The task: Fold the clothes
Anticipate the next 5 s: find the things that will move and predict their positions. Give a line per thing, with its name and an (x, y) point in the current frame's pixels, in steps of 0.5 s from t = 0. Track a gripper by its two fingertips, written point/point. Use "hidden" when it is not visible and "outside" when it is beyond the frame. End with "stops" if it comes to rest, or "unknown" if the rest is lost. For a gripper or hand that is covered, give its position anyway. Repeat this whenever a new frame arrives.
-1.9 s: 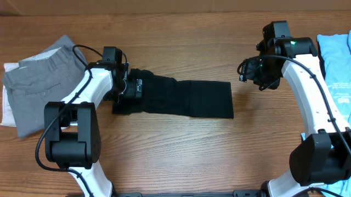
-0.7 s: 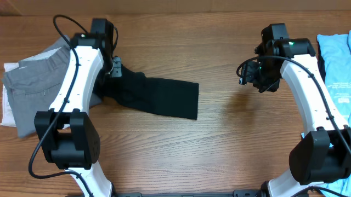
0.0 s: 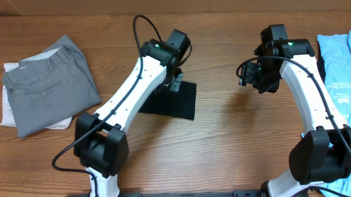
black garment: (168, 97) (173, 99) (175, 99) (174, 98) (175, 98) (180, 99) (186, 100) (188, 100) (188, 100) (190, 101) (189, 103)
robot's left gripper: (164, 87)/(165, 87) (172, 88)/(175, 88) (183, 91)/(203, 92) (140, 74)/(160, 70) (117, 73)/(139, 61) (117, 75)/(140, 63) (122, 75)/(145, 65) (132, 76)/(156, 70) (147, 92)/(171, 89) (150, 102)/(172, 100) (146, 84)/(171, 82)
robot's right gripper: (240, 84)/(258, 88) (240, 84)/(258, 88) (240, 84)/(258, 89) (212, 86)/(230, 86) (172, 107)/(189, 97) (210, 109)/(210, 109) (210, 106)/(223, 108) (201, 76)/(218, 75) (199, 82)/(202, 81) (231, 91)/(237, 93) (221, 89)/(228, 90)

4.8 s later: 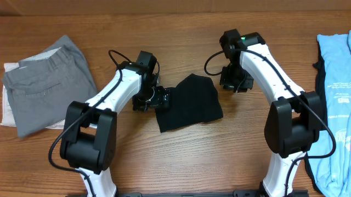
black garment: (190, 103) (188, 103) (186, 103) (184, 105) (181, 107) (179, 109) (147, 102) (68, 82) (44, 79) (36, 84) (35, 85)
robot's left gripper: (147, 109)/(169, 106) (156, 66)/(170, 65) (161, 95)/(170, 94) (155, 117)/(158, 117) (148, 78)/(171, 75) (170, 91)/(182, 90) (155, 83)/(156, 83) (51, 63)/(52, 63) (31, 68)/(32, 67) outside/(11, 55) (85, 72)/(114, 65)
robot's right gripper: (230, 91)/(238, 92) (213, 96)/(220, 97) (200, 117)/(207, 118) (213, 96)/(225, 97) (220, 85)/(234, 86) (221, 88)/(235, 88) (225, 89)/(237, 90) (238, 88)/(251, 90) (239, 89)/(251, 92) (235, 89)/(255, 92) (227, 64)/(253, 70)

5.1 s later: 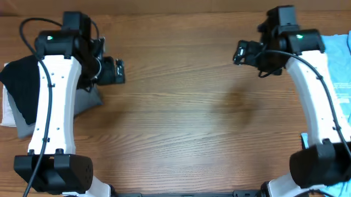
robot's left gripper: (94, 85)/(123, 79) (72, 92)/(108, 85) (81, 127)/(113, 119) (82, 128)/(114, 119) (82, 128)/(114, 119) (82, 128)/(114, 119) (82, 128)/(114, 119) (83, 131)/(113, 124) (86, 114)/(116, 112) (93, 116)/(122, 116) (93, 116)/(122, 116)
robot's right gripper: (234, 60)/(261, 67) (264, 71)/(298, 75) (260, 125)/(292, 129) (265, 102)/(298, 103) (255, 110)/(288, 106) (249, 113)/(279, 109) stops

